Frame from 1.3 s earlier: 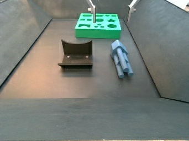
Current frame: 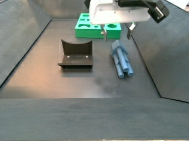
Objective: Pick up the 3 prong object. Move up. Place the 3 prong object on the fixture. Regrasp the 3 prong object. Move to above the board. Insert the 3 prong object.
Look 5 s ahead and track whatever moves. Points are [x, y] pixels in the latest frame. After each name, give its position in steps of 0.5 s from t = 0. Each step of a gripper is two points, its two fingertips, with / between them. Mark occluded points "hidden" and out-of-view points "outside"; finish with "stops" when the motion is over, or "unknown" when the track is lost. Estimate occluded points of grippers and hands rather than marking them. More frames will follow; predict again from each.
blue three-prong object: [121, 58] [122, 58] [122, 58] [123, 58] [124, 58] [125, 53] [127, 43] [130, 29] [132, 14] [119, 6] [104, 4]
gripper: [106, 41]/[126, 39] [109, 49]/[128, 46] [108, 55]/[126, 52] [113, 54]/[121, 53] [114, 54]/[122, 53] [115, 50]/[123, 49] [116, 41]/[125, 39] [118, 29]/[127, 28] [120, 14]/[130, 13] [108, 7]/[120, 8] [96, 3]/[108, 4]

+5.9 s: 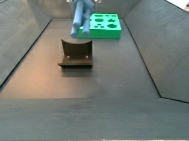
blue three-prong object: [82, 15] [78, 17] [77, 18] [77, 24] [77, 34] [77, 42] stops
gripper: [78, 11]/[89, 11] [71, 10]/[82, 10] [72, 8]/[83, 8] [73, 10]/[83, 10] [74, 26]/[83, 27] [74, 32]/[83, 32] [68, 31]/[88, 32] [65, 17]/[87, 17] [63, 2]/[86, 1] outside outside

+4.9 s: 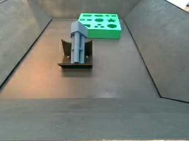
blue three-prong object: [78, 41] [78, 41] [78, 41] [78, 41] [78, 41] [78, 41] [78, 41] [78, 41] [77, 34] [75, 22] [75, 11]
gripper: outside outside outside outside outside outside [65, 19]/[87, 17] [66, 33]/[87, 32] [72, 36]/[82, 36] [71, 21]/[82, 21] outside

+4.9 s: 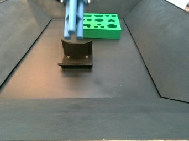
blue three-prong object: [74, 12] [77, 3] [86, 0] hidden hidden hidden [95, 1] [93, 2] [95, 5] [96, 7] [97, 9]
gripper: [71, 4]/[83, 5] outside outside outside outside outside outside outside outside outside [96, 0]/[100, 2]

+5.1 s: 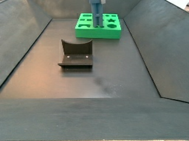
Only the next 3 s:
blue three-prong object: [97, 9] [98, 10] [98, 10] [99, 10] [99, 11] [98, 14] [96, 18]
gripper: [96, 1]/[100, 2] [97, 1]/[101, 3] [97, 1]/[101, 3] [99, 1]/[103, 3] [99, 1]/[103, 3] [99, 4]/[103, 5] [95, 13]/[99, 15]

